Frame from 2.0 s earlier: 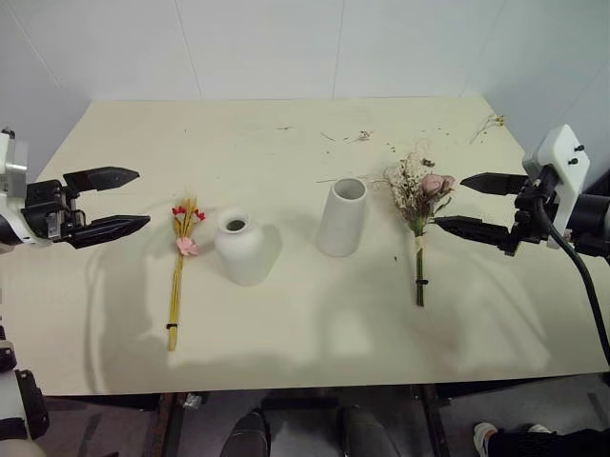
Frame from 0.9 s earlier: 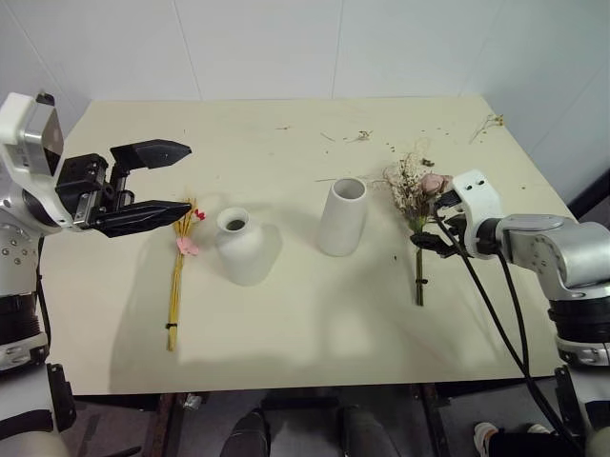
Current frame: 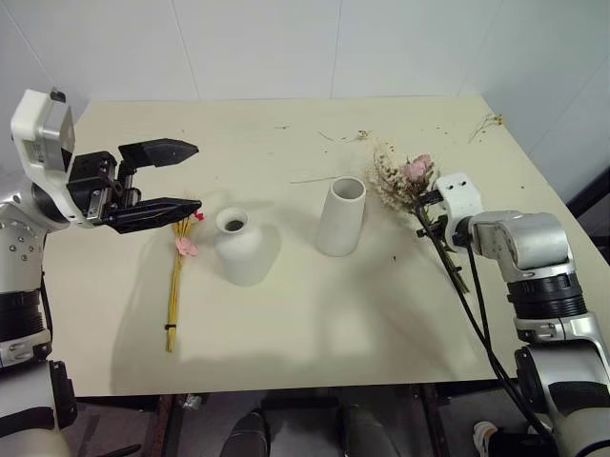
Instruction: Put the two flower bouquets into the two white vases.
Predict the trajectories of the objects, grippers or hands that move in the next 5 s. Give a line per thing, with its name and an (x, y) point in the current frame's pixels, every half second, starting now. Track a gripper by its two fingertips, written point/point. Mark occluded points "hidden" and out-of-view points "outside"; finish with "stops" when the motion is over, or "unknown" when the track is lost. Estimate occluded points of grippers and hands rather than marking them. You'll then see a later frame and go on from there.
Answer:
pink rose bouquet: (420, 202) (396, 149) (371, 97) (350, 67) (345, 86) (340, 106) (335, 122) (342, 122) (348, 122) stops
left gripper: (199, 149)/(202, 204) (199, 147)/(203, 199) (199, 144)/(205, 194) (190, 137)/(199, 186) (176, 133)/(189, 179) (162, 130)/(179, 173) (140, 121)/(168, 156) (163, 192)/(181, 208) (185, 263)/(193, 259) (179, 273)/(184, 272) (172, 280)/(174, 277)
right gripper: (425, 228)/(417, 232) (397, 179)/(389, 182) (368, 129)/(360, 131) (343, 97)/(335, 100) (362, 123)/(347, 140) (381, 148)/(359, 180) (394, 182)/(376, 232) (393, 189)/(386, 237) (392, 195)/(396, 242) (395, 196)/(397, 241) (398, 193)/(398, 237)

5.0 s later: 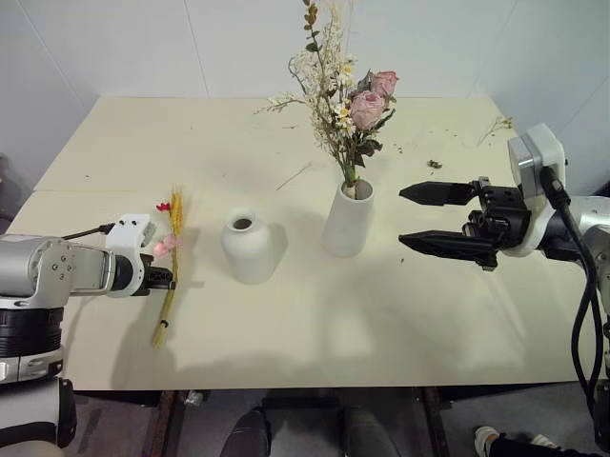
yellow wheat and flower bouquet: (172, 261) (167, 258) (167, 258) (167, 258) (166, 258) (164, 256) (168, 228) (167, 88) (210, 44) (229, 55) (230, 89)
left gripper: (172, 280)/(174, 277) (173, 251)/(175, 248) (166, 238)/(169, 235) (173, 259)/(180, 258) (173, 281)/(183, 282) (168, 278)/(171, 276) (163, 253)/(166, 250) (169, 137)/(172, 140) (223, 84)/(227, 87) (244, 94)/(249, 98) (241, 134)/(246, 138)
right gripper: (398, 193)/(398, 237) (401, 193)/(399, 237) (405, 195)/(402, 238) (407, 194)/(403, 236) (408, 193)/(402, 235) (408, 191)/(401, 233) (408, 191)/(401, 232) (409, 192)/(401, 233) (416, 187)/(408, 230) (416, 196)/(408, 242) (418, 204)/(406, 248)

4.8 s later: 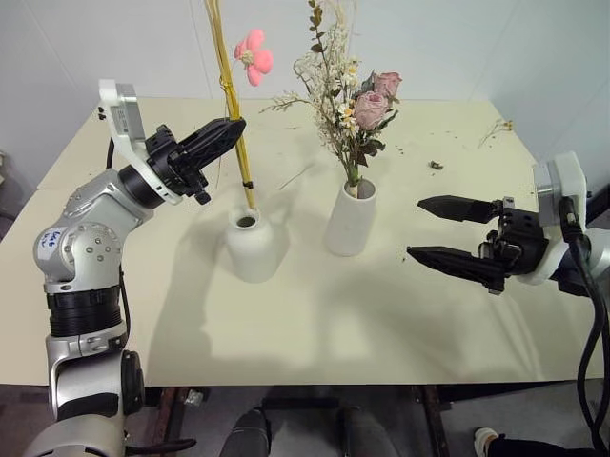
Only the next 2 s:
yellow wheat and flower bouquet: (228, 74) (233, 112) (231, 128) (230, 141) (226, 142)
left gripper: (241, 118)/(246, 122) (240, 158)/(245, 162) (229, 174)/(243, 195) (204, 180)/(226, 215) (137, 151)/(165, 191)
right gripper: (417, 204)/(406, 248) (418, 204)/(407, 248) (420, 202)/(408, 246) (423, 198)/(411, 243) (445, 195)/(433, 237)

